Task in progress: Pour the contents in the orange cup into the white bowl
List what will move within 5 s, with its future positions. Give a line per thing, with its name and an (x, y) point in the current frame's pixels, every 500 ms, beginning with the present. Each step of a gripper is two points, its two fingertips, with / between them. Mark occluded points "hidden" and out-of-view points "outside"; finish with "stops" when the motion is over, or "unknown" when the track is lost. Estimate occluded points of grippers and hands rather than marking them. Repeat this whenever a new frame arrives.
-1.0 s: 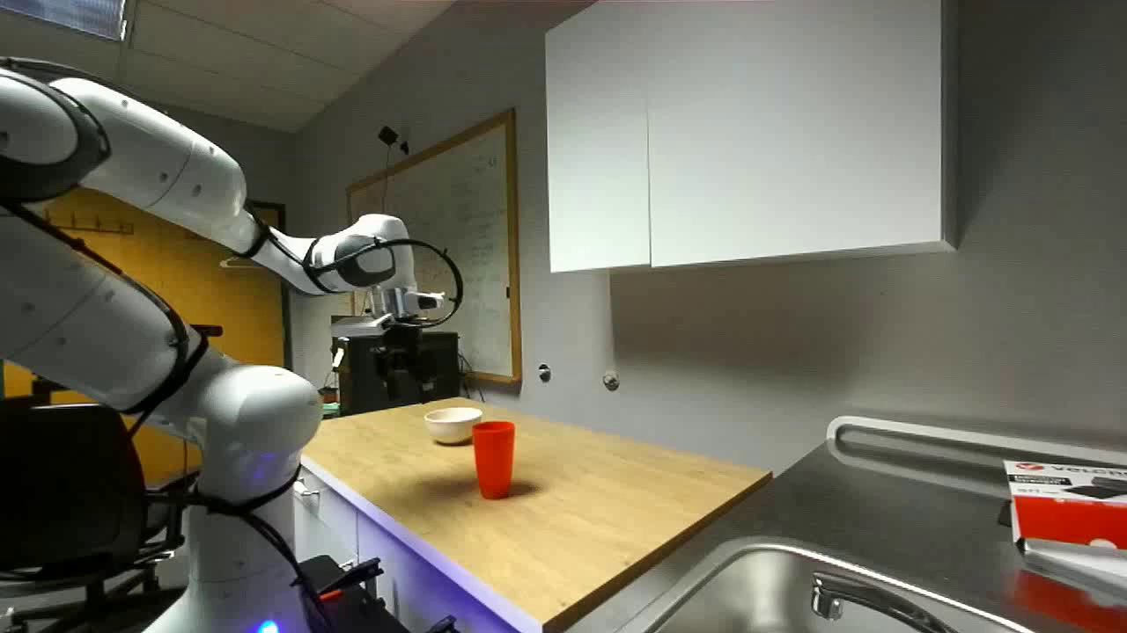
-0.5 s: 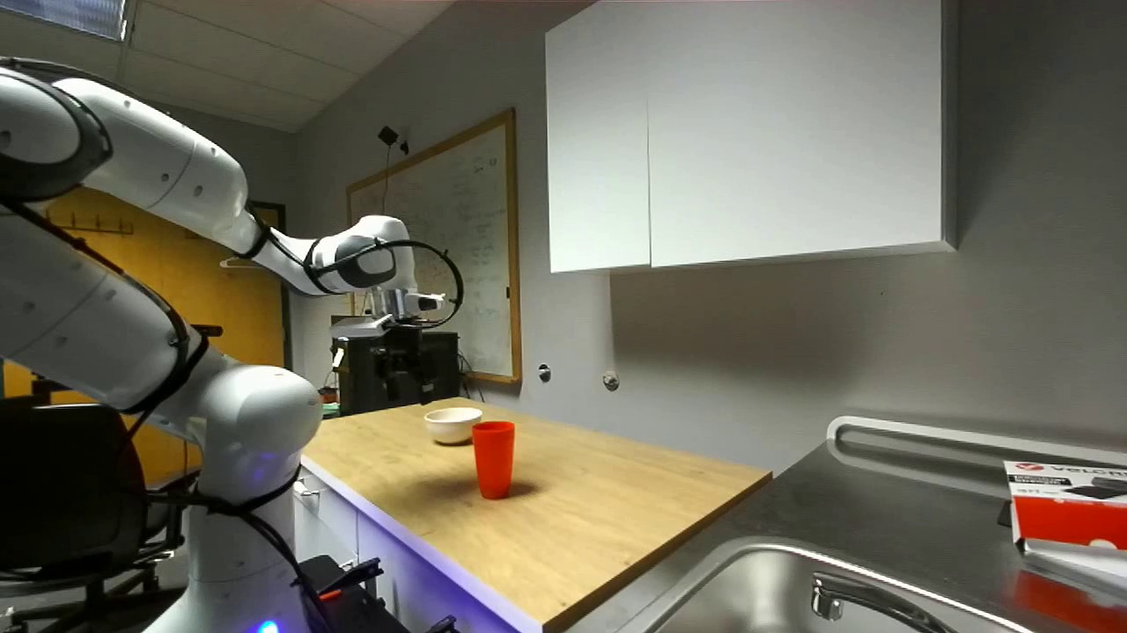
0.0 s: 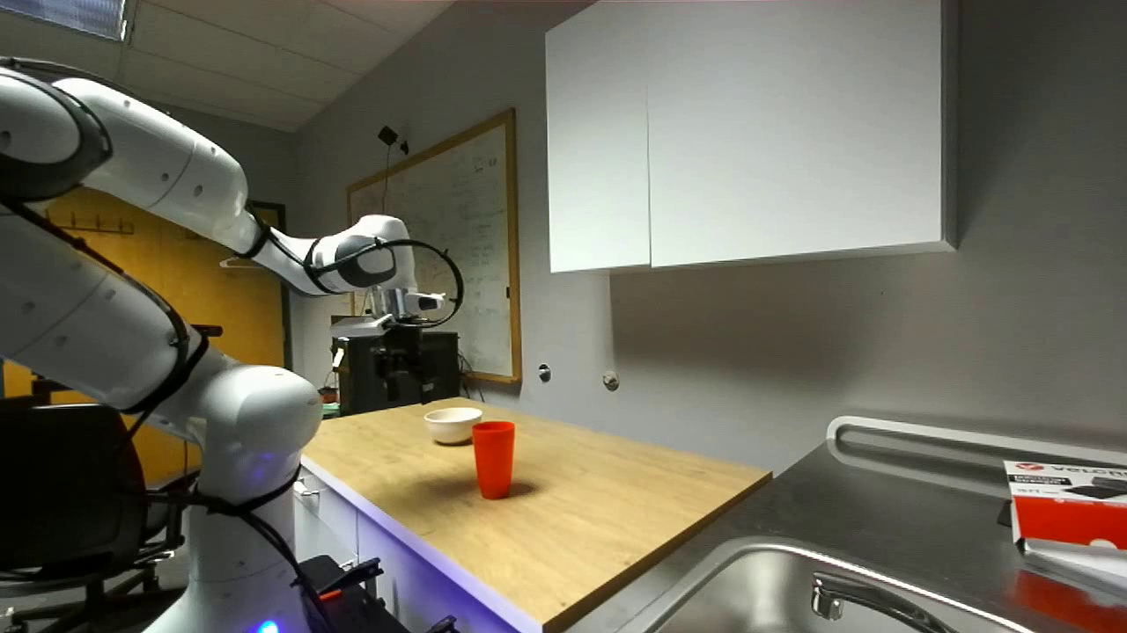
orange plastic cup: (493, 459) (493, 459) (493, 459) (494, 459) (496, 460) (502, 461) (505, 446) (504, 425) (496, 407) (483, 404) (477, 399)
gripper: (427, 401)/(397, 399) (457, 390)/(429, 388) (503, 404)/(480, 399) (518, 443)/(497, 431) (519, 463)/(504, 453) (515, 458)/(512, 456) (514, 442)/(513, 442) (514, 413)/(513, 413) (503, 392)/(503, 392) (492, 392)/(491, 393) (484, 391)/(483, 391)

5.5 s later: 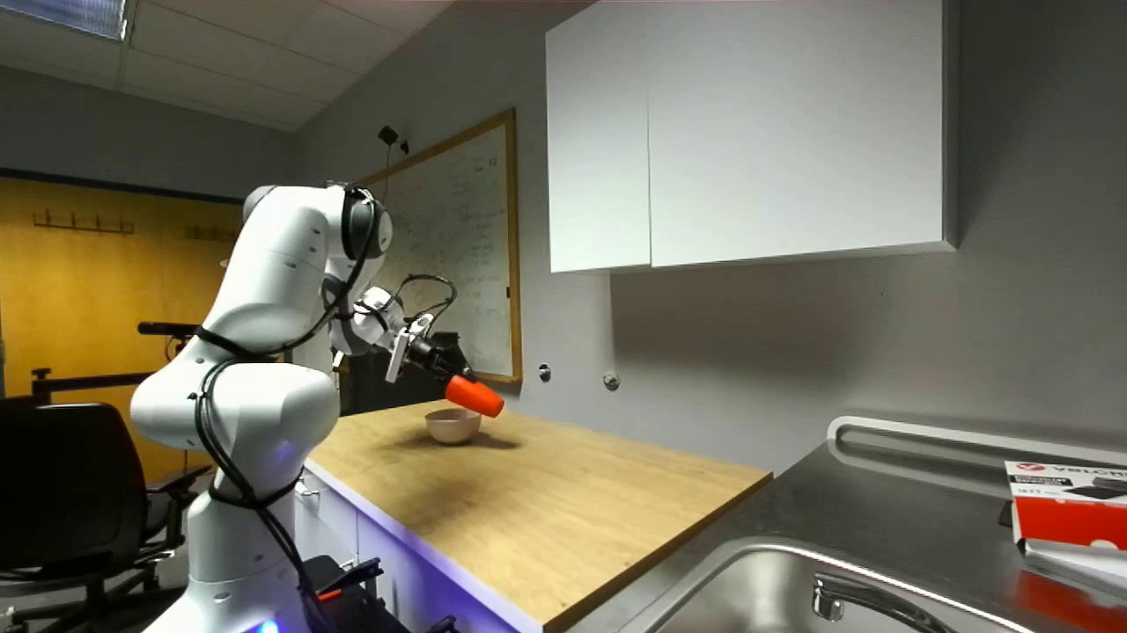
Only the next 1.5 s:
orange plastic cup: (472, 396) (470, 387) (468, 378) (468, 369)
gripper: (475, 378)/(474, 380) (467, 369)/(467, 371) (461, 362)/(462, 364) (459, 353)/(459, 354)

